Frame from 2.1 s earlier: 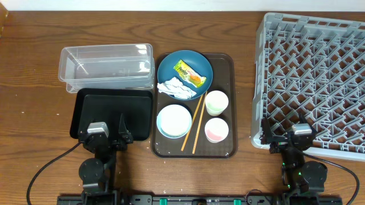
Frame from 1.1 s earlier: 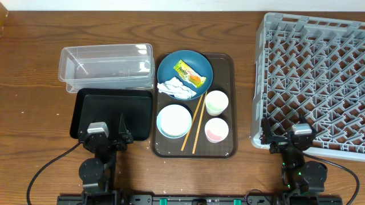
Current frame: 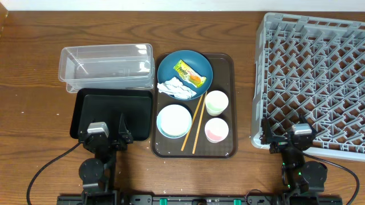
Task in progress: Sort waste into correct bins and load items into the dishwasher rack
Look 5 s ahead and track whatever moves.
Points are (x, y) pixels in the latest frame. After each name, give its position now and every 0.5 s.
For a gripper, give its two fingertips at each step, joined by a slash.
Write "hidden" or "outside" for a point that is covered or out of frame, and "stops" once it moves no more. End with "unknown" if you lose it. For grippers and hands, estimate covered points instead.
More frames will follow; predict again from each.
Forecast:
crumpled white napkin: (176, 88) (176, 88) (176, 88) (176, 88) (176, 88) (175, 88) (171, 85) (167, 82) (141, 80) (128, 73) hidden
robot's left gripper: (95, 118)/(123, 115) (95, 118)/(123, 115) (96, 116)/(123, 111) (103, 104)/(129, 97) (133, 87)/(154, 83) (154, 89)/(172, 87) (159, 90)/(164, 89) (161, 83)/(162, 83) (123, 57)/(123, 57) (115, 47)/(115, 47) (111, 51)/(123, 47)
robot's right gripper: (267, 116)/(298, 115) (267, 116)/(298, 115) (276, 104)/(309, 105) (273, 86)/(304, 88) stops

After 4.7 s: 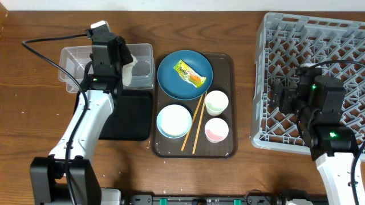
yellow snack wrapper: (189, 73) (189, 73) (189, 73) (189, 73) (189, 73) (187, 75) (175, 74) (133, 66) (125, 70) stops
robot's left gripper: (112, 44)/(114, 43) (124, 53)/(137, 50) (167, 53)/(181, 52) (178, 68)/(192, 65) (187, 71)/(199, 68) (192, 73)/(193, 73) (184, 64)/(185, 64) (127, 50)/(128, 50) (118, 61)/(132, 57) (174, 94)/(190, 95) (196, 124)/(211, 129)

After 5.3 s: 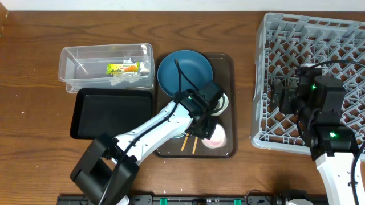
pink cup: (214, 136) (207, 91) (208, 64) (222, 74) (226, 76) (225, 74) (267, 77) (320, 81) (358, 112) (353, 122) (354, 123)
robot's left gripper: (205, 133)/(206, 133) (195, 100)/(195, 100) (198, 64)/(198, 64) (213, 76)/(213, 76) (215, 78)/(216, 78) (216, 77)/(217, 77) (188, 86)/(195, 84) (153, 76)/(163, 75) (151, 75)/(161, 75) (149, 75)/(165, 75) (182, 78)/(197, 81)
robot's right gripper: (272, 84)/(304, 86) (268, 83)/(298, 84) (230, 83)/(242, 65) (229, 86)/(236, 62) (229, 84)/(233, 65) (227, 82)/(231, 68) (243, 73)/(253, 69) (312, 71)/(330, 76) (363, 105)/outside (348, 98)/outside (312, 77)/(338, 90)

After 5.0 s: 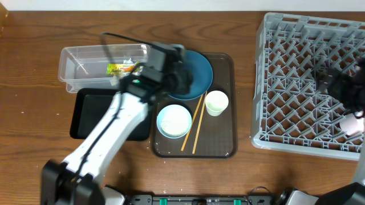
pale green cup: (216, 103) (215, 102) (211, 88) (212, 60) (217, 66) (218, 65) (276, 66) (325, 82) (335, 106) (339, 106) (339, 106)
robot's left gripper: (179, 77)/(194, 79) (206, 100)/(208, 101) (199, 77)/(200, 77) (201, 59)/(201, 59) (205, 65)/(206, 65) (204, 67)/(207, 65) (169, 86)/(184, 84) (146, 85)/(163, 83) (145, 84)/(163, 83) (144, 90)/(162, 89) (143, 94)/(161, 92)
robot's right gripper: (316, 77)/(342, 91) (291, 74)/(318, 83) (284, 74)/(310, 79) (232, 84)/(242, 66) (219, 80)/(223, 60) (220, 75)/(224, 63) (279, 69)/(293, 70) (335, 97)/(351, 105) (331, 100)/(358, 114) (314, 64)/(339, 75) (226, 55)/(245, 52)

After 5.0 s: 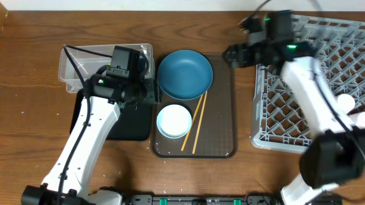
dark blue plate: (185, 75) (210, 64) (274, 38) (321, 18) hidden hidden hidden hidden (362, 44) stops
robot's left gripper: (143, 94)/(161, 92) (143, 94)/(161, 93) (143, 94)/(161, 92) (143, 94)/(161, 92) (143, 94)/(161, 92) (143, 94)/(161, 92) (143, 93)/(161, 91) (143, 93)/(161, 91) (142, 95)/(161, 93) (156, 103)/(176, 103) (183, 121)/(198, 123)
robot's right gripper: (222, 57)/(240, 55) (212, 78)/(213, 78) (262, 44)/(262, 44) outside outside outside outside (358, 44)/outside (268, 45)/(292, 44) (233, 65)/(254, 63) (241, 64)/(263, 63)

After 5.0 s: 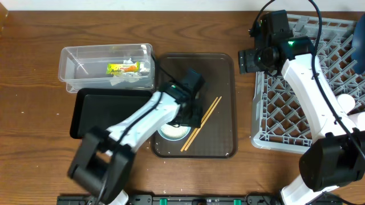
light blue bowl: (173, 124) (172, 121) (149, 104) (128, 102) (127, 102) (125, 101) (124, 102) (135, 101) (163, 98) (183, 94) (189, 92)
white rice: (174, 123) (172, 121) (149, 104) (123, 110) (121, 120) stops
robot's left gripper: (183, 121)/(198, 123) (189, 123)/(190, 123) (163, 99)/(163, 99) (132, 96)/(132, 96) (122, 94)/(122, 94) (119, 93)/(118, 93) (119, 94)/(119, 94) (126, 97)/(126, 96) (173, 95)/(173, 95) (197, 100)/(198, 100) (187, 98)/(196, 101)
robot's right gripper: (241, 64)/(263, 63) (241, 65)/(264, 64) (242, 65)/(265, 64) (242, 65)/(265, 64) (242, 65)/(265, 64) (242, 65)/(265, 64) (242, 65)/(266, 64) (242, 65)/(266, 64) (242, 64)/(265, 62) (242, 64)/(266, 62) (231, 62)/(255, 59)

